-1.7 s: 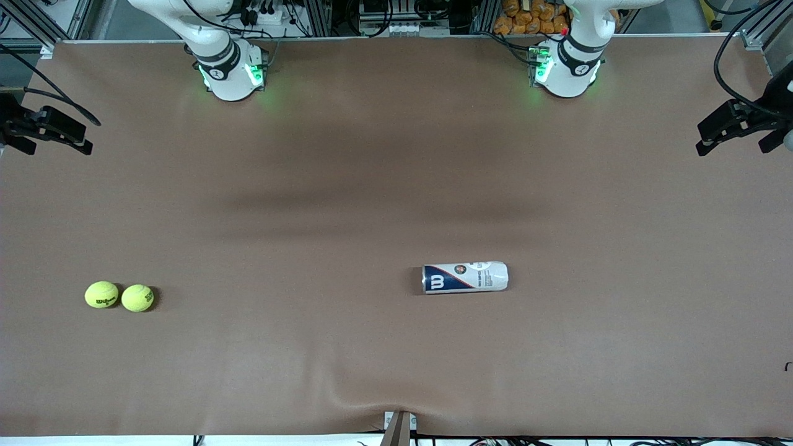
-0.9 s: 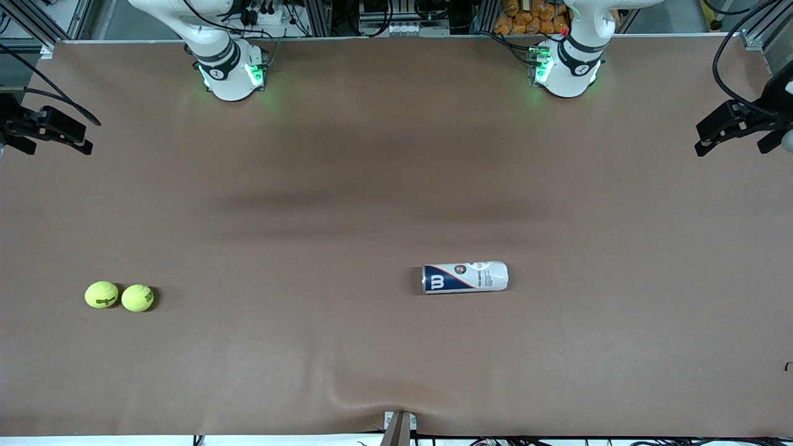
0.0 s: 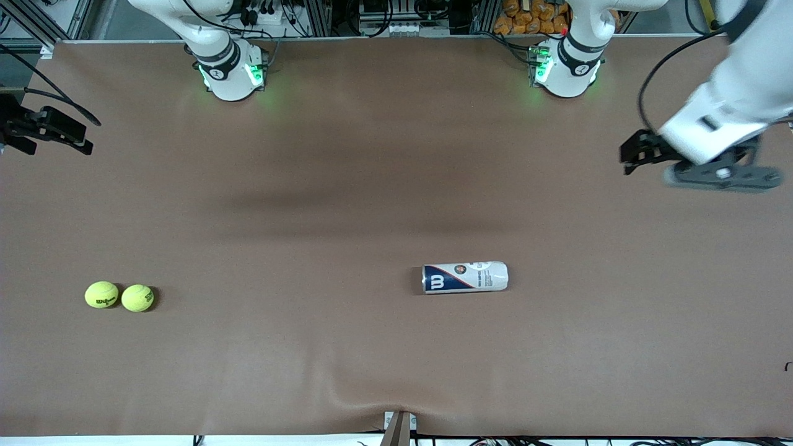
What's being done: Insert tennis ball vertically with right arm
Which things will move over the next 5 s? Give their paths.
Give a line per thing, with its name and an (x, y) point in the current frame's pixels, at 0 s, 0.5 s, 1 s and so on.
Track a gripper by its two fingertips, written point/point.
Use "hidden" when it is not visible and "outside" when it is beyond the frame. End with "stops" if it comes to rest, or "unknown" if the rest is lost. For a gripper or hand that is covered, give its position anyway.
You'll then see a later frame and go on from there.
robot's left gripper: (629, 171)/(684, 175) (544, 203)/(593, 215) (511, 218)/(549, 238) (503, 223)/(531, 252) (498, 230)/(519, 263) (488, 240)/(503, 274) (475, 238)/(487, 271) (472, 240)/(483, 272) (480, 250)/(486, 282) (480, 254)/(485, 286) (485, 263)/(489, 295)

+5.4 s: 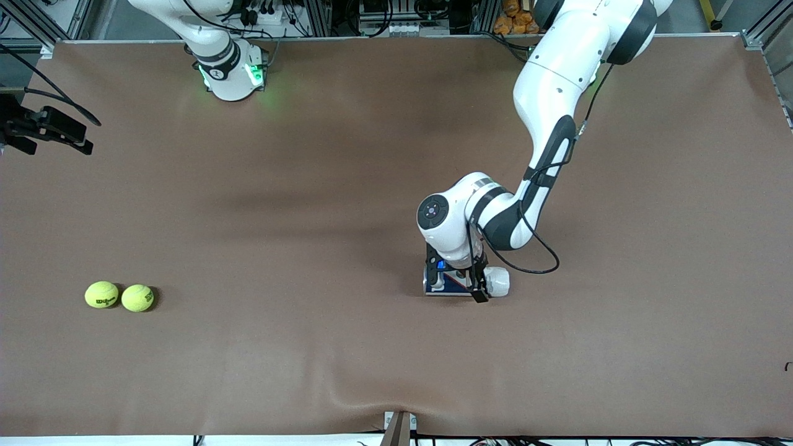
white and blue tennis ball can: (466, 280) (466, 281) (467, 283) (420, 274) (368, 262) (327, 253) (322, 248) (331, 248) (340, 250) (349, 251) (354, 252)
robot's left gripper: (484, 266)/(488, 297) (483, 269)/(487, 298) (484, 274)/(488, 296) (442, 261)/(446, 284) (385, 257)/(390, 280) (343, 251)/(350, 275) (330, 249)/(341, 270) (336, 250)/(348, 270) (341, 253)/(354, 274) (346, 254)/(360, 275) (350, 254)/(365, 277)
robot's right gripper: (37, 150)/(89, 150) (37, 150)/(89, 150) (37, 150)/(89, 150) (37, 150)/(89, 149) (37, 150)/(89, 149) (33, 150)/(85, 150) (53, 184)/(98, 187) (69, 250)/(111, 251) (85, 270)/(125, 270) (100, 298)/(138, 295) (102, 304)/(140, 301)

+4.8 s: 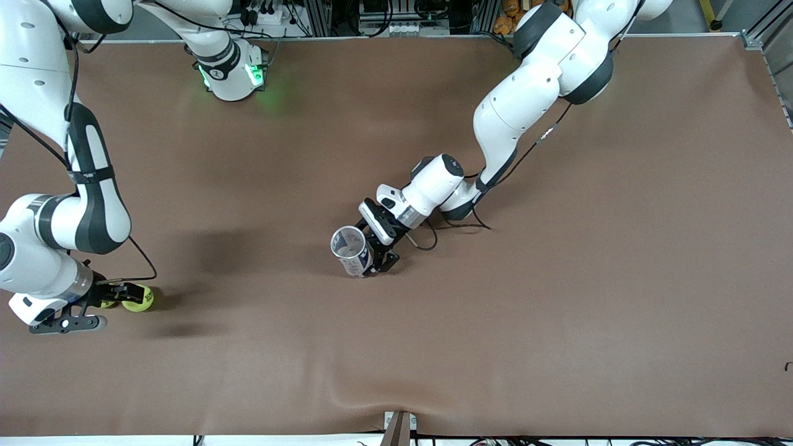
yellow tennis ball: (138, 297) (138, 297) (138, 297) (138, 297) (138, 299) (147, 292) (182, 275) (234, 256) (285, 237) (317, 230) (332, 234)
robot's right gripper: (100, 303)/(138, 300) (112, 302)/(148, 299) (115, 302)/(151, 297) (119, 301)/(154, 296) (124, 302)/(149, 298) (134, 296)/(159, 294) (176, 269)/(201, 275) (247, 243)/(271, 256) (280, 227)/(302, 243) (314, 222)/(334, 240) (327, 227)/(347, 244)

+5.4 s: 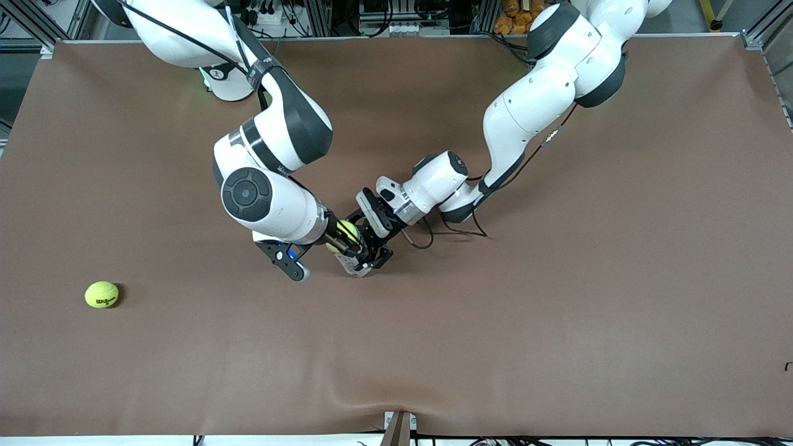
yellow tennis ball: (102, 295) hidden hidden (102, 295) (102, 295) (102, 295) (102, 295) (102, 295) (109, 292) (161, 274) (213, 256)
robot's right gripper: (329, 224)/(352, 244) (318, 224)/(346, 249) (216, 254)/(247, 276) (124, 269)/(165, 275) (71, 284)/(110, 279) (72, 301)/(109, 292) (75, 301)/(111, 292) (82, 301)/(116, 291) (90, 299)/(113, 292) (107, 281)/(129, 278) (192, 255)/(213, 264)

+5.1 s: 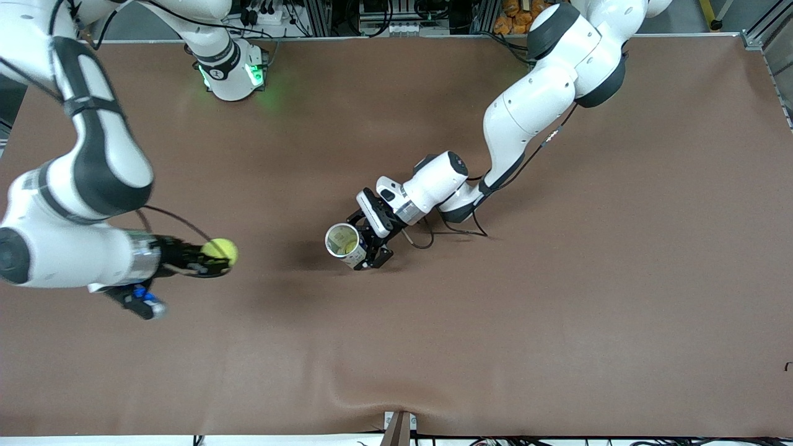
white and blue tennis ball can: (347, 247) (347, 247) (348, 247) (349, 248) (352, 250) (355, 254) (358, 258) (356, 257) (352, 247) stops
yellow tennis ball: (219, 254) (300, 249) (320, 245) (336, 241) (347, 246) (352, 253) (357, 259) (356, 257) (352, 244) stops
robot's left gripper: (340, 244)/(354, 271) (340, 243)/(354, 270) (340, 243)/(354, 270) (340, 244)/(355, 271) (341, 245)/(356, 273) (342, 247)/(357, 275) (347, 251)/(366, 279) (351, 243)/(370, 271) (344, 235)/(362, 264) (355, 237)/(373, 264) (393, 240)/(413, 267)
robot's right gripper: (206, 251)/(227, 262) (288, 243)/(306, 261) (328, 222)/(346, 239) (329, 230)/(347, 247) (323, 226)/(349, 252) (306, 233)/(332, 261) (223, 254)/(253, 276) (190, 250)/(223, 268) (132, 240)/(173, 250) (50, 181)/(94, 190) (63, 140)/(109, 146)

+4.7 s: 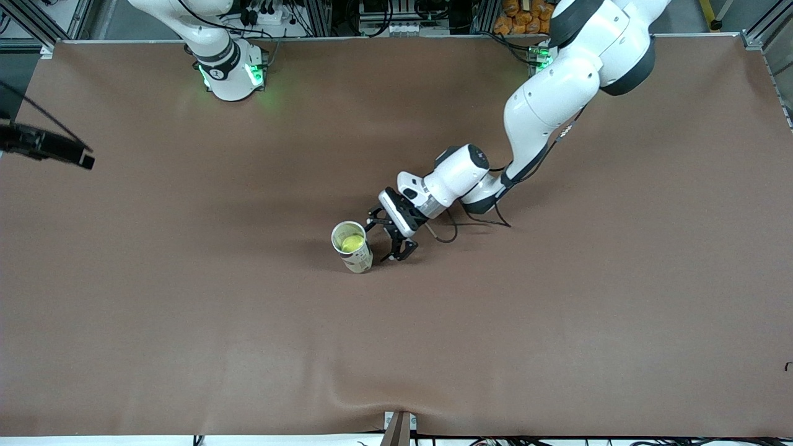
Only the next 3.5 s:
robot's left gripper: (363, 235)/(381, 262) (411, 247)/(432, 273) (454, 247)/(488, 270) (522, 261)/(567, 274) (649, 209)/(709, 210) (675, 161)/(728, 157) (667, 151)/(720, 147) (667, 164)/(720, 160)
robot's right gripper: (46, 155)/(91, 163) (64, 142)/(111, 147) (50, 146)/(99, 150) (53, 154)/(103, 156) (44, 150)/(96, 150) stops

